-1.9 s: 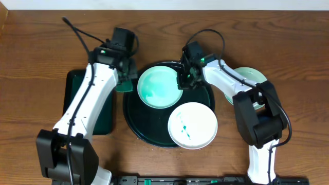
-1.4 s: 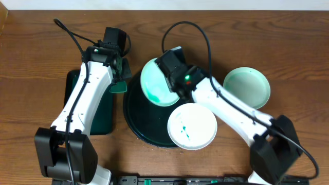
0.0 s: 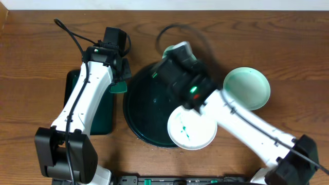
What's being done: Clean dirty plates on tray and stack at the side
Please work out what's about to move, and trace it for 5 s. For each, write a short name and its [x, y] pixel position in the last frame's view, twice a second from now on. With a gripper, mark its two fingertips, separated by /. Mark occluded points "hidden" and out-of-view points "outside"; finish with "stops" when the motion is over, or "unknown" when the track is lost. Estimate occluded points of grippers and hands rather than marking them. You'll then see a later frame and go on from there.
mint green plate: [180, 63] [213, 74] [246, 85] [251, 88] [248, 88] stops
white plate: [192, 126] [192, 126] [192, 126] [192, 126] [192, 126] [192, 126] [190, 126] [181, 114] [173, 101] [171, 99] [170, 97]
green sponge: [119, 84] [119, 84] [119, 84] [119, 84] [119, 84] [119, 84] [119, 84] [120, 85] [121, 85] [140, 88] [158, 91]
robot's left gripper: [115, 75]/[116, 75] [115, 75]/[116, 75] [115, 75]/[116, 75] [115, 75]/[116, 75] [115, 75]/[116, 75] [115, 75]/[116, 75] [115, 75]/[116, 75] [115, 75]/[116, 75] [118, 75]/[120, 75] [148, 86]/[150, 86] [160, 93]/[161, 93]
robot's right gripper: [199, 63]/[199, 63] [244, 75]/[244, 75] [279, 94]/[279, 94] [257, 93]/[268, 100] [221, 103]/[235, 105] [209, 120]/[218, 119] [211, 122]/[211, 122] [196, 91]/[196, 91] [193, 97]/[193, 97] [189, 96]/[189, 96] [189, 96]/[189, 96]

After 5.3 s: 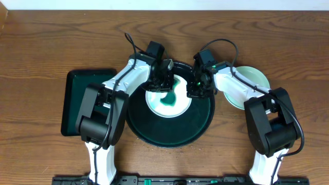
white plate: [169, 96] [167, 95] [168, 97] [168, 96] [168, 96] [168, 96] [168, 96] [169, 95] [170, 90] [171, 83] [164, 87]
green sponge: [170, 93] [154, 94] [169, 96] [158, 93] [167, 95] [164, 93] [146, 90] [126, 86] [118, 85] stops
robot's left gripper: [172, 89]/[173, 89] [151, 89]/[152, 89] [171, 91]/[172, 91] [153, 85]/[154, 85] [171, 96]/[172, 97] [157, 83]/[158, 84] [147, 84]/[149, 84] [121, 77]/[122, 76] [116, 76]/[117, 76] stops
robot's right gripper: [189, 96]/[189, 96] [189, 96]/[189, 96] [189, 96]/[189, 96] [189, 96]/[189, 96] [189, 96]/[189, 96] [189, 96]/[189, 96] [189, 96]/[189, 96] [192, 94]/[192, 94] [191, 82]/[191, 82] [185, 78]/[185, 78] [183, 79]/[183, 79]

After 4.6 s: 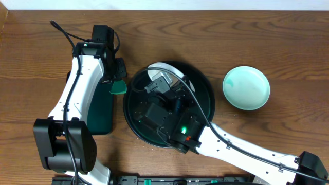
white plate: [171, 82] [162, 88] [181, 83] [235, 82] [247, 87] stops
green sponge: [118, 85] [117, 85] [116, 85] [116, 85] [116, 86] [111, 90] [105, 95] [99, 98] stops
robot's left gripper: [116, 76]/[117, 76] [115, 76]/[116, 76] [113, 76]/[115, 76] [113, 76]/[115, 76] [113, 77]/[115, 76] [98, 81]/[99, 81] [89, 92]/[99, 91] [75, 84]/[94, 81] [71, 81]/[91, 77] stops
robot's right gripper: [186, 77]/[186, 77] [178, 83]/[178, 83] [206, 75]/[206, 75] [271, 87]/[271, 87] [266, 94]/[270, 97] [240, 76]/[250, 79] [225, 77]/[234, 78] [225, 79]/[243, 80] [256, 76]/[293, 75] [281, 84]/[324, 86] [264, 80]/[299, 82]

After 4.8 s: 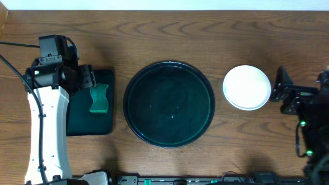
robot's left gripper: [71, 81]/[91, 77] [71, 81]/[91, 77] [71, 81]/[91, 77] [71, 81]/[91, 77] [71, 81]/[91, 77] [71, 82]/[91, 78] [70, 90]/[91, 85] [69, 109]/[91, 105] [66, 110]/[88, 105] [67, 110]/[95, 106] [66, 111]/[94, 106]
robot's right gripper: [279, 68]/[319, 72] [249, 97]/[279, 97] [243, 104]/[271, 105] stops

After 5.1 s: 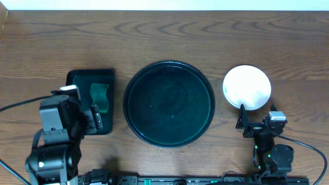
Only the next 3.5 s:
robot's left gripper: [66, 113]/[94, 108] [65, 104]/[93, 98] [81, 105]/[106, 102] [84, 107]/[109, 104] stops

